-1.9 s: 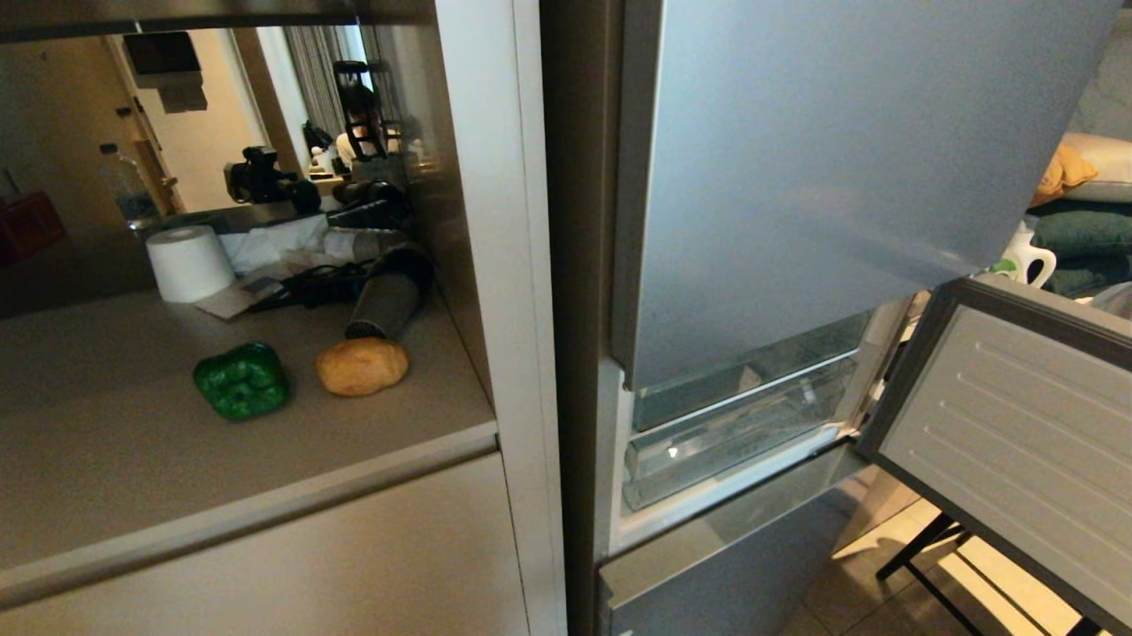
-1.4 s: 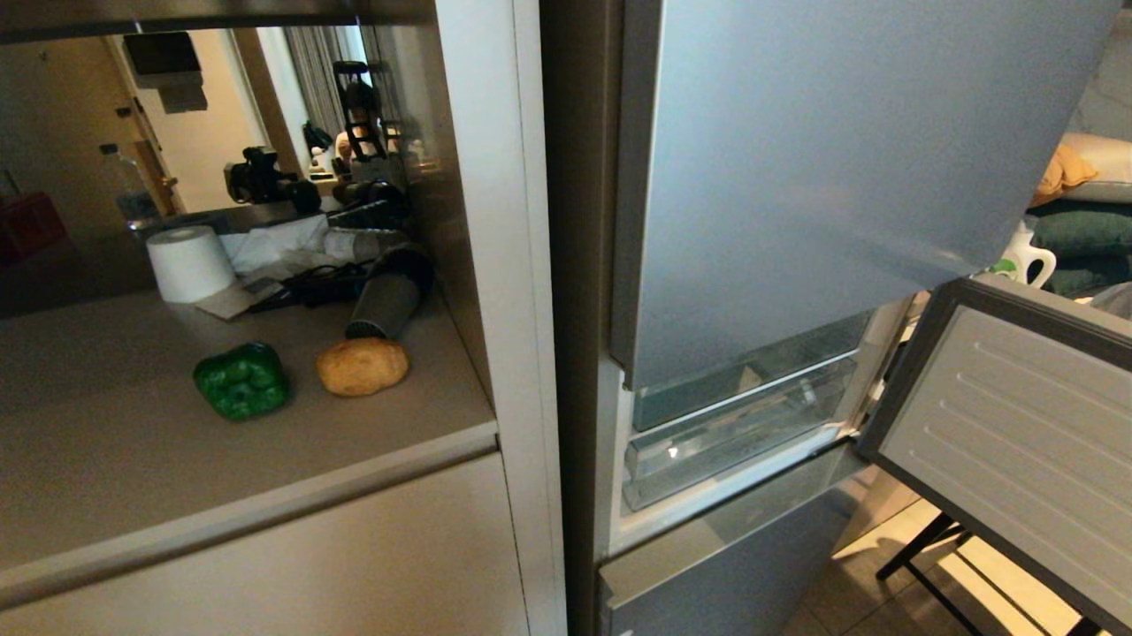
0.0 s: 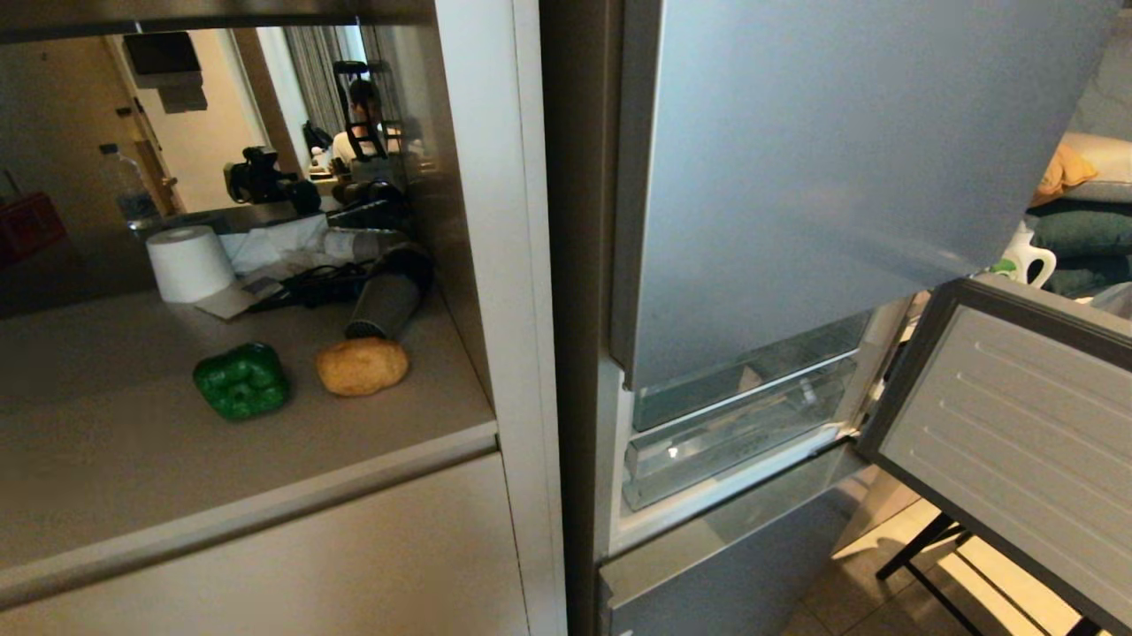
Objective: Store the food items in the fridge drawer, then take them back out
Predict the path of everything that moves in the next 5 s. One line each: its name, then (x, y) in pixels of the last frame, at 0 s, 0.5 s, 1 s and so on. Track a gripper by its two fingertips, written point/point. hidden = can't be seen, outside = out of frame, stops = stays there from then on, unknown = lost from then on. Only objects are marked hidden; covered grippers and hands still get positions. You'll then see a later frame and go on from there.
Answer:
silver fridge compartment door: (1033, 442) (975, 422) (916, 402) (871, 386) (861, 383) stops

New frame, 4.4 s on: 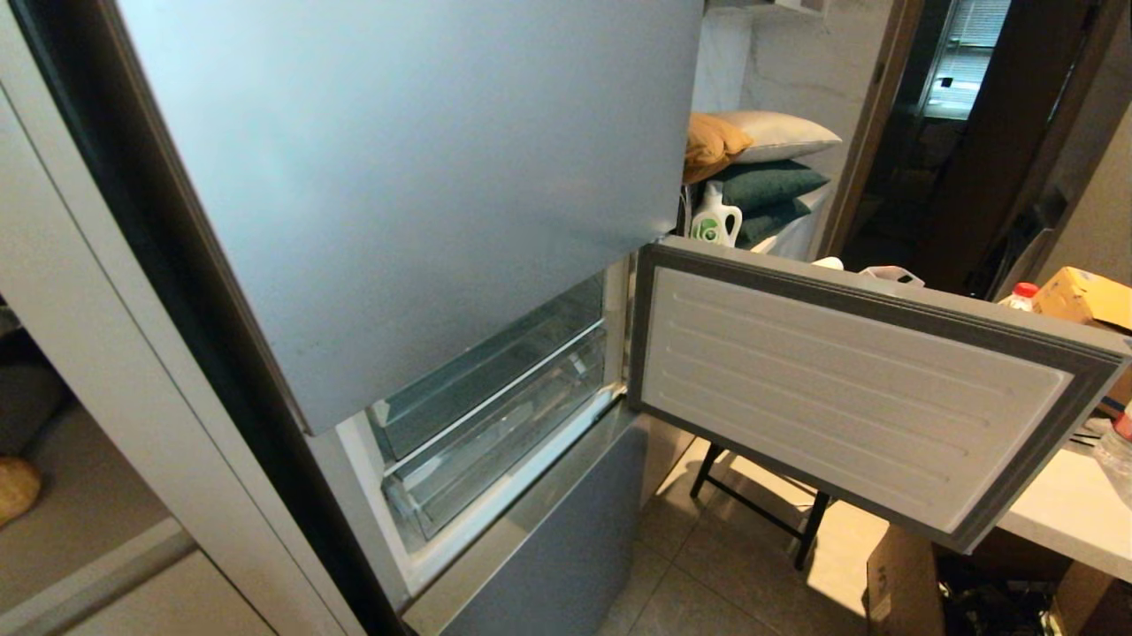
silver fridge compartment door: (861, 383) (861, 383) (861, 383) (861, 383) (860, 385) (859, 389) (861, 397) (861, 414) (855, 438) (838, 456) (805, 466)
black robot gripper: outside outside outside outside (1005, 461)/(1010, 454) (984, 468)/(990, 461) (983, 482)/(988, 475) (983, 504)/(989, 497) (983, 528)/(989, 521) (975, 545)/(980, 538) (942, 539)/(948, 532)

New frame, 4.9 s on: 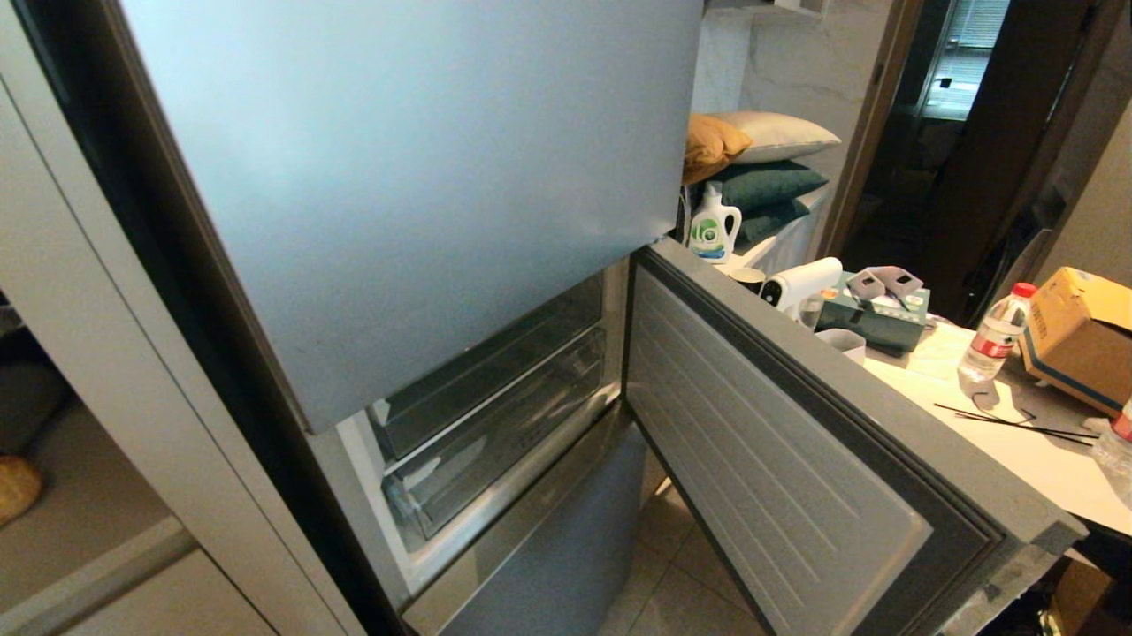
silver fridge compartment door: (815, 465) (777, 468) (704, 469) (583, 467) (511, 442) (508, 434) stops
black robot gripper: (960, 551)/(966, 544) (893, 507)/(898, 500) (789, 462)/(794, 455) (638, 417)/(642, 410) (580, 385)/(585, 378) (617, 440)/(622, 432) (639, 473)/(644, 465) outside outside outside outside

